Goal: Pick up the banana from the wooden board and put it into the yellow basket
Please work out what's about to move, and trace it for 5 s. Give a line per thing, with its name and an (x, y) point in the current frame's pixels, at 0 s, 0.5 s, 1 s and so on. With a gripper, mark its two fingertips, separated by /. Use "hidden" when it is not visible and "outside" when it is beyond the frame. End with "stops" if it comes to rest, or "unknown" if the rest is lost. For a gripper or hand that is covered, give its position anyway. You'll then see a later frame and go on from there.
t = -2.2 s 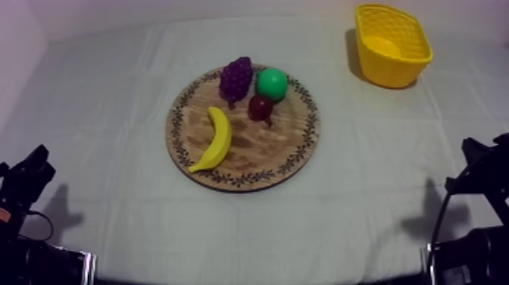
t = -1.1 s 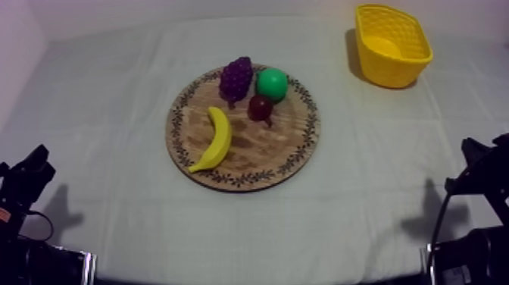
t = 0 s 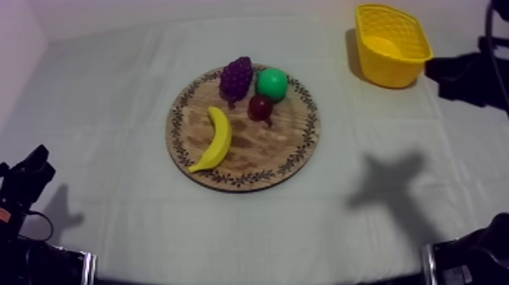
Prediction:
robot's right gripper: (428, 71)/(430, 71) (334, 69)/(338, 67) (261, 121)/(267, 118) (219, 112)/(227, 111) (218, 109)/(227, 109) (224, 110)/(233, 109) (210, 118)/(246, 112) (213, 115)/(253, 108) (210, 130)/(245, 121) (207, 133)/(239, 123) (216, 132)/(235, 125)

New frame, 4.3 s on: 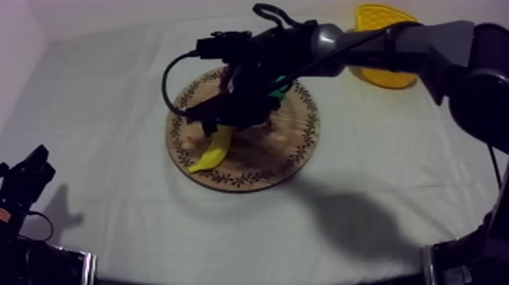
yellow banana: (219, 142) (219, 137) (219, 132) (233, 86) (305, 21) (391, 1) (404, 10) (400, 30) (393, 47) (389, 55) (388, 55)
robot's right gripper: (207, 133)/(240, 124) (212, 131)/(238, 123) (216, 130)/(233, 124) (224, 73)/(242, 69) (298, 13)/(315, 15) outside (402, 4)/(415, 10) (394, 25)/(406, 29) (386, 40)/(401, 45) (408, 29)/(415, 32) (433, 31)/(433, 31)

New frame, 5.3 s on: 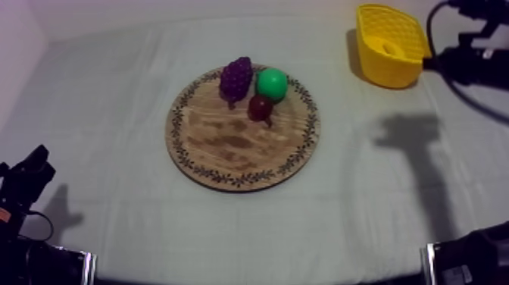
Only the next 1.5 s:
robot's right gripper: (432, 62)/(433, 62) (432, 145)/(432, 145) (443, 151)/(443, 151) (449, 148)/(449, 148)

